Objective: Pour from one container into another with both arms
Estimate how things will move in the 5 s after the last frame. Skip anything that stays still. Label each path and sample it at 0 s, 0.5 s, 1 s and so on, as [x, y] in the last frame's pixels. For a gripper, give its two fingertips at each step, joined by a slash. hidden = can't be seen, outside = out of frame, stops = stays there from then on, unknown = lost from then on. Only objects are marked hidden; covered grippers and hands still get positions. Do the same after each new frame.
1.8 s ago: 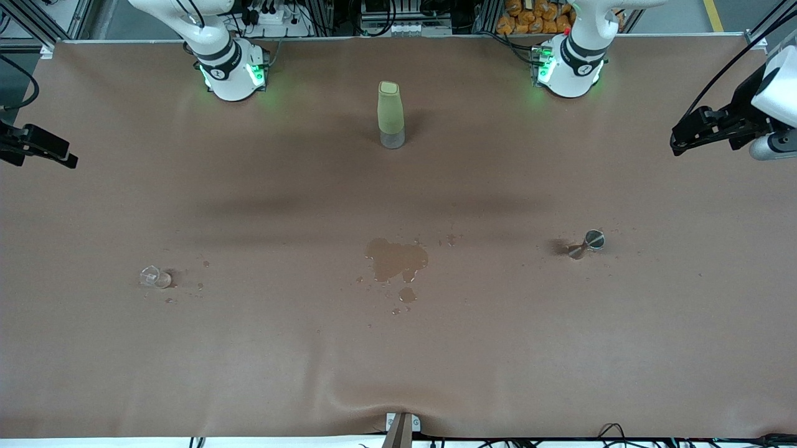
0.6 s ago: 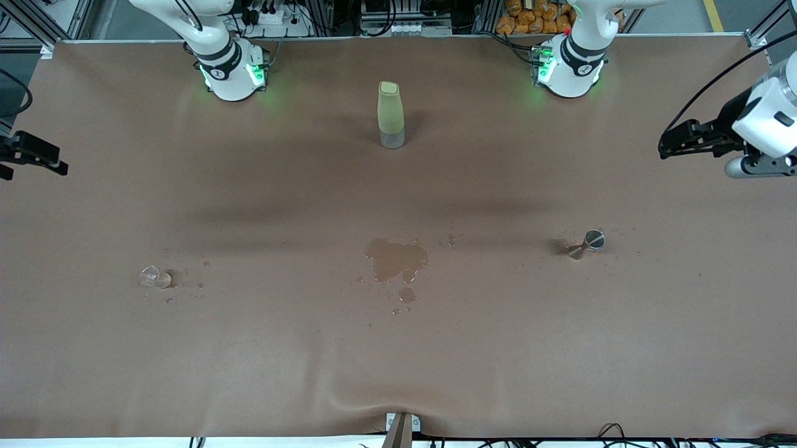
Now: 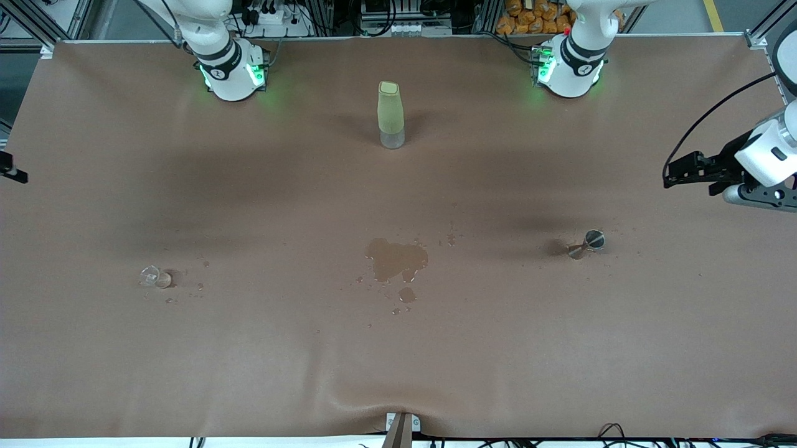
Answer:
robot's left gripper: [666, 185]/[708, 192] [661, 196]/[695, 203] [657, 212]/[682, 225] [650, 215]/[670, 236] [624, 218]/[638, 246] [611, 217]/[622, 247] [600, 220]/[606, 248] [598, 228]/[604, 252] [589, 233]/[594, 256] [582, 238]/[586, 260] [576, 239]/[579, 259]
robot's right gripper: outside/[26, 180] outside/[21, 186] [30, 232]/[50, 201] [79, 251]/[94, 218] [113, 260]/[127, 229] [134, 270]/[150, 240] [118, 290]/[141, 262] [137, 295]/[159, 267] [147, 298]/[168, 269] [154, 299]/[174, 271] [163, 299]/[180, 273]

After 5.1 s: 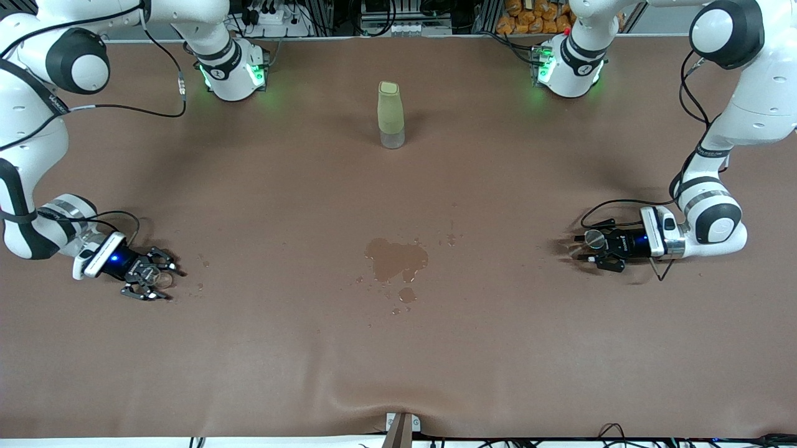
small clear glass beaker: [154, 277] [156, 277] [161, 276] [163, 280] [156, 288] [145, 294] [141, 295] [192, 290] [244, 285] [294, 277] [325, 266]
steel double-cone jigger: [587, 245] [580, 243] [572, 247] [561, 254] [547, 254] [525, 253] [484, 251] [467, 254] [450, 258] [437, 260] [434, 265]
robot's left gripper: [575, 240]/[578, 258] [572, 243]/[573, 250] [555, 245]/[554, 253] [561, 258]/[560, 266] [556, 251]/[554, 260] [508, 248]/[506, 258] [470, 247]/[468, 257] [445, 252]/[444, 262] [434, 255]/[433, 265] [427, 258]/[426, 268] [424, 261]/[423, 271]
robot's right gripper: [166, 298]/[180, 276] [174, 292]/[180, 283] [179, 289]/[182, 284] [191, 291]/[194, 286] [184, 301]/[187, 296] [173, 308]/[176, 302] [162, 308]/[165, 302] [202, 307]/[204, 300] [266, 303]/[267, 295] [331, 287]/[331, 279] [370, 274]/[371, 266]

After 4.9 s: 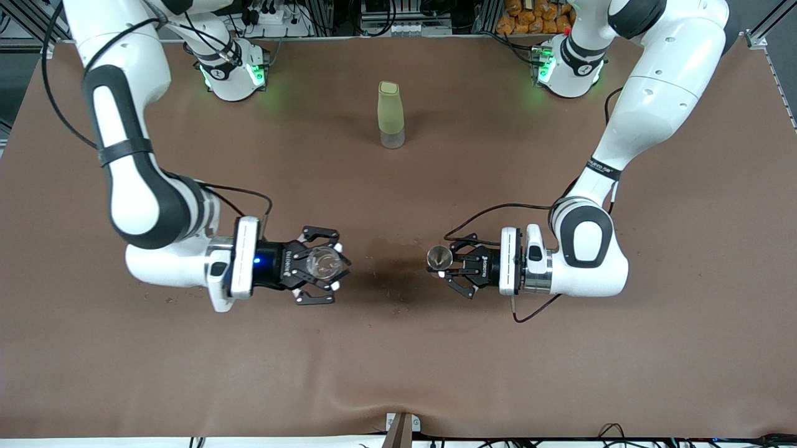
small clear glass beaker: [325, 264] [325, 271] [323, 271] [345, 264] [369, 255] [394, 247] [400, 243] [402, 241] [404, 240] [407, 237] [408, 235]
steel double-cone jigger: [438, 261] [422, 274] [416, 283] [411, 284] [405, 285] [399, 285] [401, 289] [403, 289] stops
robot's left gripper: [427, 259]/[426, 269] [412, 272]/[412, 282] [407, 283]/[409, 292] [393, 284]/[395, 293] [391, 287]/[393, 296] [388, 289]/[390, 297] [393, 293]/[395, 302] stops
robot's right gripper: [363, 272]/[364, 264] [364, 280]/[365, 272] [359, 282]/[360, 274] [363, 277]/[363, 269] [386, 271]/[387, 263] [431, 251]/[432, 244] [436, 241]/[437, 234] [437, 238]/[438, 232] [441, 233]/[442, 227] [443, 229]/[444, 224] [445, 222]/[446, 218]

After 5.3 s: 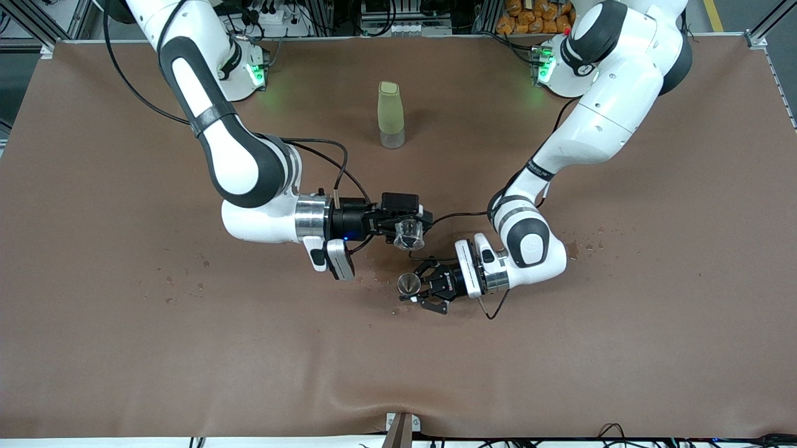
small clear glass beaker: [408, 234] [407, 238] [410, 244] [409, 248] [409, 251] [410, 251] [411, 251] [412, 253] [412, 253] [401, 259] [391, 265]
robot's right gripper: [444, 223]/[445, 219] [443, 227]/[444, 223] [447, 231]/[447, 228] [447, 237]/[447, 234] stops

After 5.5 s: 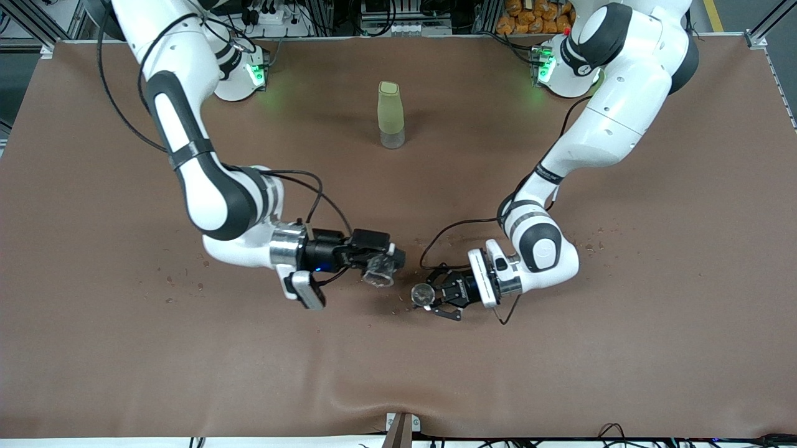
small clear glass beaker: [380, 271] [308, 291] [235, 300] [183, 289] [168, 280] [159, 279] [151, 280] stops
steel double-cone jigger: [422, 297] [460, 309] [500, 314] [544, 294] [579, 273] [590, 263] [596, 255] stops
robot's left gripper: [410, 299]/[412, 308] [443, 312]/[446, 320] [486, 315]/[489, 323] [530, 293]/[532, 301] [566, 269]/[567, 277] [582, 255]/[583, 263] [584, 252]/[584, 260] [582, 251]/[582, 258] [583, 251]/[583, 258] [591, 239]/[591, 267] [622, 233]/[622, 265]
robot's right gripper: [417, 262]/[417, 259] [352, 292]/[353, 287] [269, 296]/[270, 291] [207, 286]/[207, 281] [196, 284]/[197, 279] [180, 290]/[182, 285] [171, 292]/[174, 287] [159, 295]/[165, 282] [144, 302]/[159, 271] [116, 297]/[129, 263] [114, 307]/[125, 269]

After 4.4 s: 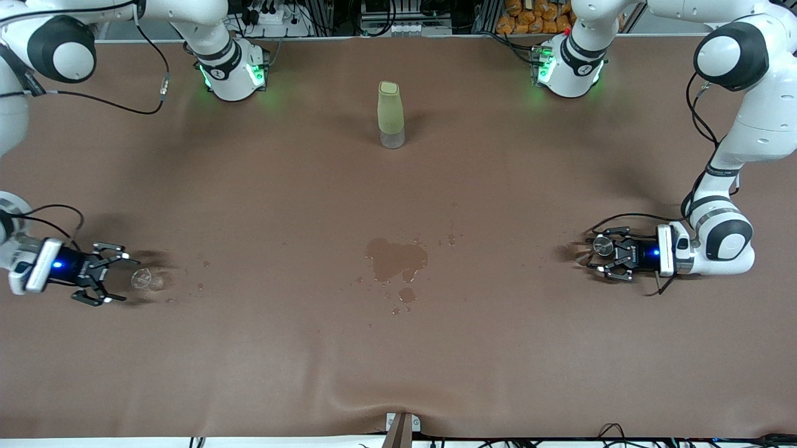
robot's left gripper: [587, 242]/[588, 265] [613, 233]/[612, 265] [642, 243]/[642, 273] [664, 246]/[667, 274] [657, 228]/[683, 249] [644, 218]/[688, 227] [676, 211]/[729, 213] [677, 176]/[731, 178] [684, 156]/[738, 154] [671, 149]/[721, 141] unknown
robot's right gripper: [124, 298]/[138, 265] [108, 302]/[119, 265] [127, 315]/[138, 276] [104, 282]/[131, 242] [76, 222]/[117, 195] [55, 189]/[102, 183] [42, 164]/[88, 166] [27, 160]/[76, 161] stops

